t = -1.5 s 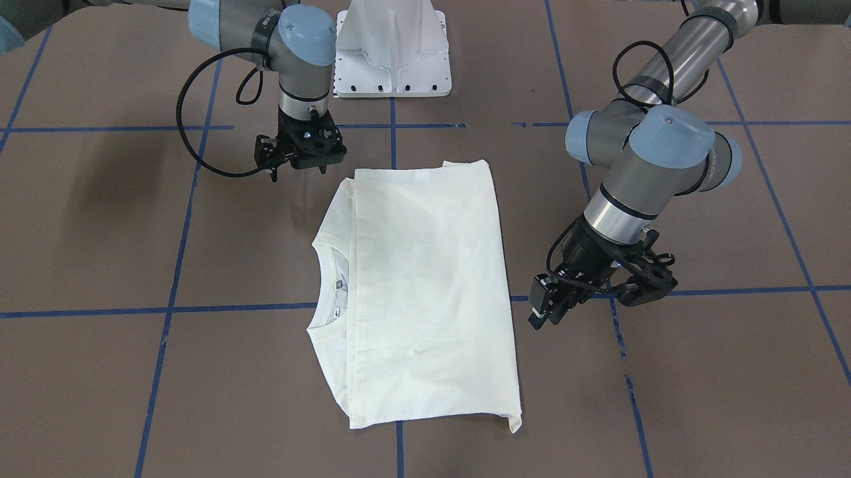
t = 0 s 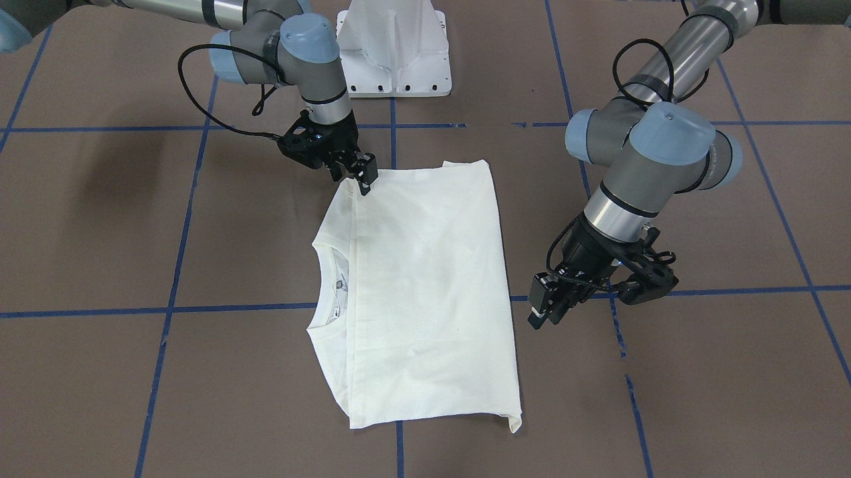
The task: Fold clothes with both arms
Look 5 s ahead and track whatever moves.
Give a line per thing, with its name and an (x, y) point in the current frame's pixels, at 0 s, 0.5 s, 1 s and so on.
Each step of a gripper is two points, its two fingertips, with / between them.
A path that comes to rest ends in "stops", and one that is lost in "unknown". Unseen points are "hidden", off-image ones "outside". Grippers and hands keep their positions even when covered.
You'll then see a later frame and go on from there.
white T-shirt: (418, 295) (418, 294) (418, 294) (416, 292) (413, 286) (412, 285) (412, 284) (410, 269) (405, 233) (403, 221) (404, 232)
robot's left gripper: (551, 322)/(533, 326) (550, 322)/(532, 326) (549, 319)/(531, 323) (511, 236)/(494, 240) (491, 170)/(474, 177) (481, 157)/(465, 164) (477, 161)/(471, 164) (476, 159)/(476, 159) (463, 113)/(462, 113) (448, 63)/(448, 63) (464, 108)/(464, 108)
robot's right gripper: (366, 194)/(340, 181) (364, 193)/(346, 184) (360, 184)/(359, 184) (357, 176)/(356, 175) (349, 172)/(348, 172) (349, 172)/(348, 171) (349, 171)/(348, 171) (349, 171)/(348, 171) (340, 147)/(339, 146) (329, 98)/(328, 98) (330, 158)/(329, 158)

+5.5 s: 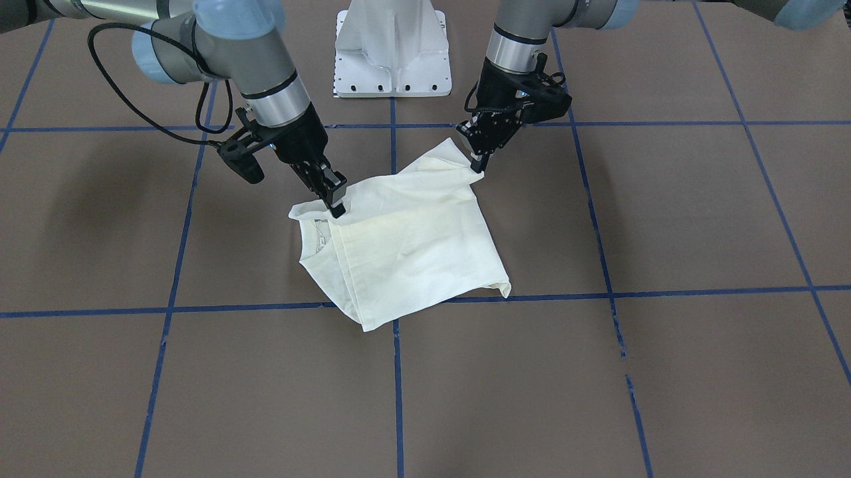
white T-shirt: (404, 243) (407, 247) (408, 255) (410, 262) (410, 263) stops
robot's left gripper: (477, 172)/(476, 172) (485, 211)/(485, 211) (507, 271)/(506, 271) (521, 256)/(499, 261) (510, 228)/(510, 228) (478, 205)/(478, 205) (465, 205)/(465, 205) (474, 226)/(474, 226) (466, 221)/(466, 221) (433, 192)/(432, 191) (460, 198)/(460, 198)
robot's right gripper: (339, 215)/(339, 214) (355, 261)/(355, 260) (365, 302)/(365, 301) (366, 310)/(365, 309) stops

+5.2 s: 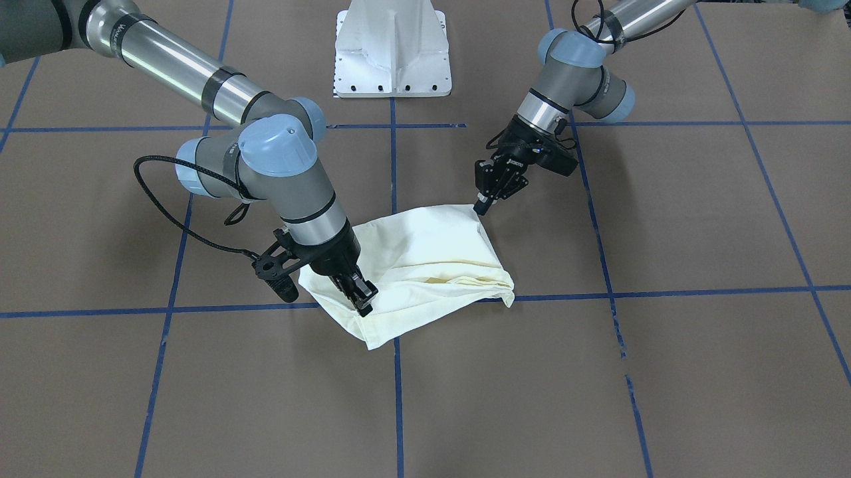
robot's left gripper: (476, 214)/(476, 214) (483, 244)/(482, 244) (464, 245)/(464, 245) (447, 221)/(447, 221) (444, 201)/(444, 201) (462, 172)/(462, 172) (470, 180)/(470, 180) (508, 227)/(508, 227) (665, 256)/(665, 256) outside outside
robot's right gripper: (366, 314)/(366, 314) (367, 315)/(366, 314) (367, 315)/(366, 314) (367, 315)/(366, 314) (365, 316)/(364, 315) (360, 319)/(359, 318) (337, 347)/(311, 327) (232, 354)/(195, 330) (29, 331)/outside outside outside

